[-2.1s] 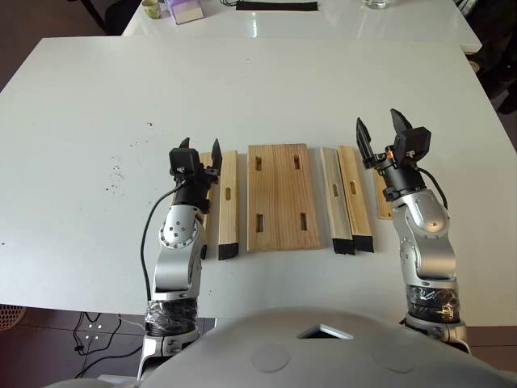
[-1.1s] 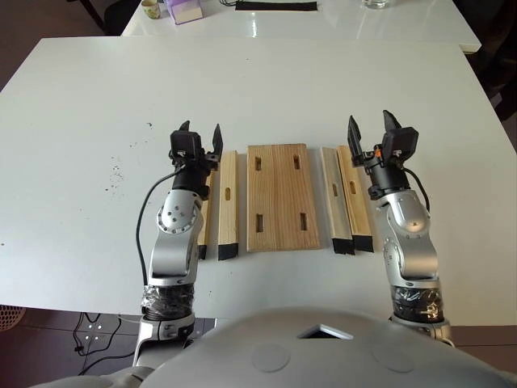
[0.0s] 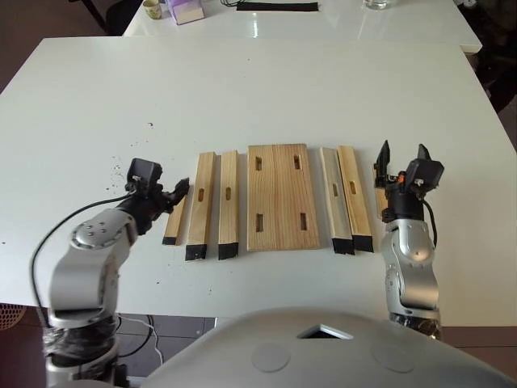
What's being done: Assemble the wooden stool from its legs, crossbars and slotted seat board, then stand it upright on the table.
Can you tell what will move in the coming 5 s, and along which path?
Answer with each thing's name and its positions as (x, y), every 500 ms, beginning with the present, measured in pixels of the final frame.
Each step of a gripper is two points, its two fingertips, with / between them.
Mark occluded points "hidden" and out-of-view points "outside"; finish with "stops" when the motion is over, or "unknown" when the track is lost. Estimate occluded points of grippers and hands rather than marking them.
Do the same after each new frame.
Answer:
short wooden crossbar with black ends: (174, 215) (174, 215) (171, 214) (181, 157) (214, 19) (299, 61) (305, 75) (307, 92) (311, 93) (329, 99) (373, 170)
left gripper: (158, 168)/(189, 179) (156, 202)/(182, 212) (159, 215)/(176, 220) (173, 159)/(186, 163) (203, 25)/(220, 30) (292, 57)/(297, 74) (295, 72)/(304, 86) (293, 91)/(304, 107) (293, 91)/(305, 108) (273, 87)/(289, 110) (236, 94)/(254, 111)
right gripper: (387, 140)/(421, 144) (408, 144)/(444, 152) (404, 146)/(439, 154) (395, 125)/(430, 129) (373, 72)/(408, 67) (298, 70)/(313, 56) (292, 83)/(309, 69) (293, 87)/(309, 73) (299, 88)/(307, 79) (315, 99)/(324, 87) (362, 178)/(367, 161)

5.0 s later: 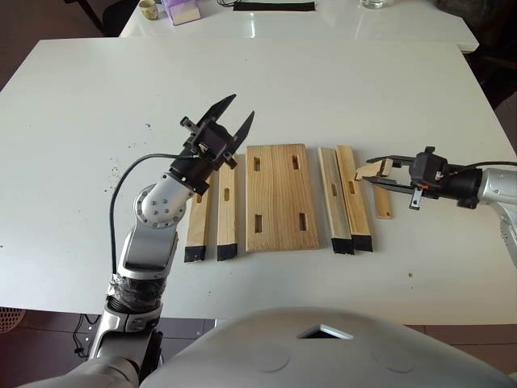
pale wooden leg with black tip: (336, 200) (333, 197) (330, 194) (328, 191) stops
wooden leg with black tip: (354, 198) (353, 197) (352, 196) (351, 196) (353, 200) (354, 202) (353, 201) (357, 199) (360, 194) (354, 165) (341, 108)
short wooden crossbar with black ends: (373, 170) (368, 170) (363, 171) (360, 172) (363, 177) (365, 178) (363, 178) (366, 176) (369, 172) (375, 139) (398, 80)
left gripper: (236, 94)/(254, 111) (246, 100)/(263, 117) (256, 105)/(272, 123) (264, 110)/(279, 128) (262, 113)/(277, 130) (246, 116)/(262, 132) (243, 117)/(260, 133) (248, 119)/(263, 135) (247, 122)/(264, 137) (247, 119)/(266, 135) (252, 110)/(274, 128)
right gripper: (362, 178)/(367, 161) (358, 178)/(361, 162) (353, 178)/(356, 163) (349, 182)/(352, 167) (353, 196)/(360, 176) (369, 192)/(385, 170) (341, 212)/(366, 201) (346, 215)/(371, 205) (354, 216)/(376, 206) (351, 192)/(374, 182) (348, 153)/(372, 137)

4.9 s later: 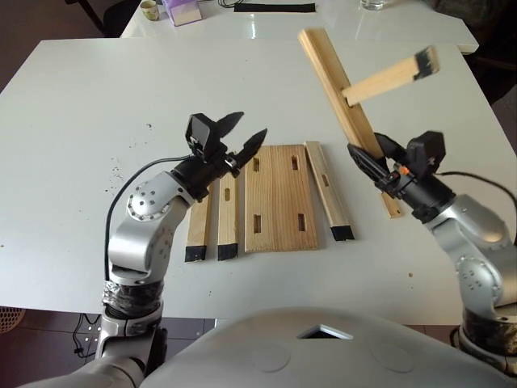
wooden leg with black tip: (349, 110) (307, 102) (305, 108) (297, 121) (292, 138) (283, 138) (235, 121) (227, 195) (211, 217) (218, 209) (224, 202)
short wooden crossbar with black ends: (391, 78) (427, 90) (427, 106) (416, 115) (401, 126) (377, 123) (309, 117) (288, 198) (274, 221) (278, 213) (283, 204)
left gripper: (244, 112)/(267, 129) (284, 99)/(298, 125) (294, 112)/(306, 143) (305, 122)/(317, 154) (319, 132)/(326, 162) (309, 130)/(316, 155) (258, 116)/(267, 143) (248, 187)/(251, 214) (237, 207)/(236, 235) (220, 201)/(228, 226) (204, 196)/(220, 216)
right gripper: (348, 145)/(374, 133) (350, 188)/(362, 152) (343, 197)/(352, 162) (339, 204)/(346, 168) (336, 210)/(340, 175) (340, 211)/(341, 179) (374, 213)/(378, 188) (372, 205)/(380, 181) (368, 207)/(379, 183) (371, 211)/(383, 189) (373, 216)/(386, 194)

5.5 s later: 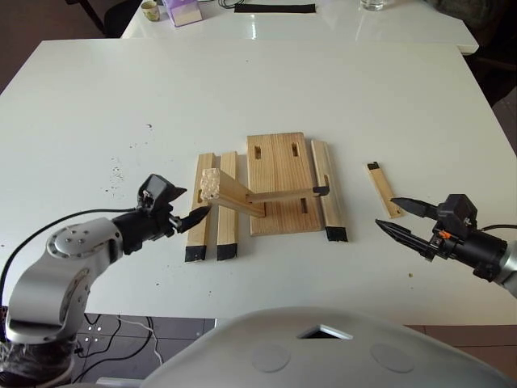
wooden leg with black tip: (200, 206) (197, 206) (187, 196) (181, 48) (262, 13) (368, 71) (373, 89) (369, 94) (376, 80) (403, 53) (378, 130)
left gripper: (187, 190)/(212, 206) (182, 217)/(208, 230) (170, 207)/(190, 215) (158, 89)/(184, 95) (250, 0)/(279, 40) (279, 106)/(298, 154) (288, 122)/(303, 170) (286, 125)/(300, 171) (280, 98)/(294, 139) (248, 28)/(268, 60) (228, 130)/(243, 159)
right gripper: (375, 220)/(390, 200) (374, 213)/(389, 192) (371, 213)/(386, 193) (393, 179)/(410, 159) (379, 95)/(382, 53) (393, 90)/(396, 55) (336, 148)/(323, 86) (326, 149)/(319, 101) (329, 126)/(332, 92) (361, 84)/(369, 60) (346, 154)/(353, 133)

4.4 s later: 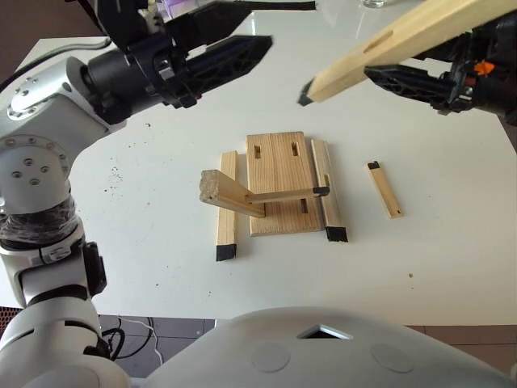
slotted wooden seat board: (282, 183) (282, 183) (282, 183) (287, 189) (289, 192) (288, 195) (288, 197) (287, 194) (284, 192) (281, 191) (279, 191)
wooden leg with black tip: (408, 37) (383, 115) (362, 179) (364, 194) (366, 193) (364, 201) (359, 198) (356, 191) (351, 191) (347, 190) (343, 189)
wooden leg with black tip: (231, 194) (231, 194) (231, 194) (233, 196) (235, 203) (238, 212) (238, 208) (235, 205) (233, 201) (230, 201) (226, 201)
short wooden crossbar with black ends: (288, 195) (288, 195) (288, 195) (292, 204) (295, 208) (298, 212) (297, 209) (295, 204) (292, 202) (289, 201) (285, 201)
left gripper: (252, 7)/(273, 40) (232, 109)/(248, 139) (219, 192)/(232, 221) (228, 198)/(242, 225) (239, 208)/(250, 235) (249, 211)/(259, 237) (258, 202)/(267, 231) (254, 203)/(264, 228) (252, 193)/(261, 217) (254, 152)/(261, 173) (266, 128)/(270, 147)
right gripper: (364, 70)/(372, 45) (349, 140)/(356, 118) (335, 199)/(343, 179) (339, 216)/(346, 194) (342, 216)/(347, 194) (339, 223)/(346, 196) (338, 221)/(341, 197) (335, 215)/(338, 192) (331, 213)/(335, 192) (327, 213)/(332, 192) (324, 214)/(329, 192)

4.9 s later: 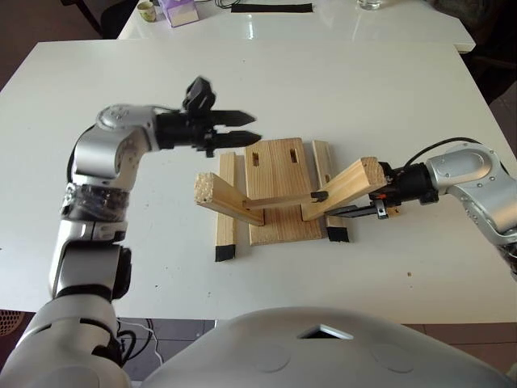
slotted wooden seat board: (279, 191) (276, 191) (276, 189) (277, 187) (277, 187) (277, 182) (276, 175) (276, 168) stops
wooden leg with black tip: (344, 189) (341, 189) (343, 184) (347, 178) (347, 178) (344, 173) (339, 165) (334, 158) (331, 155) stops
wooden leg with black tip: (228, 205) (228, 205) (228, 205) (228, 205) (228, 205) (228, 205) (228, 205) (228, 205) (228, 205) (228, 205) (210, 196)
pale wooden leg with black tip: (330, 191) (328, 191) (330, 192) (332, 193) (332, 193) (332, 193) (333, 193) (333, 193) (334, 193) (334, 193) (370, 196)
wooden leg with black tip: (227, 200) (223, 202) (227, 200) (233, 198) (233, 198) (233, 190) (233, 178) (233, 165) (232, 160) stops
short wooden crossbar with black ends: (286, 200) (282, 202) (285, 199) (289, 195) (289, 195) (288, 189) (285, 180) (283, 170) (281, 167) stops
left gripper: (256, 119)/(262, 137) (305, 165)/(303, 185) (294, 134)/(294, 153) (267, 82)/(273, 100) (207, 140)/(227, 155) (187, 155)/(214, 169) (195, 142)/(221, 155) (202, 130)/(229, 141) (211, 137)/(235, 146) (220, 157)/(242, 162) (205, 151)/(226, 158)
right gripper: (325, 213)/(330, 192) (321, 214)/(326, 192) (322, 217)/(330, 201) (325, 221)/(335, 212) (352, 194)/(371, 179) (360, 172)/(383, 156) (355, 155)/(379, 141) (351, 138)/(376, 126) (339, 141)/(364, 131) (322, 158)/(347, 149) (350, 153)/(360, 146)

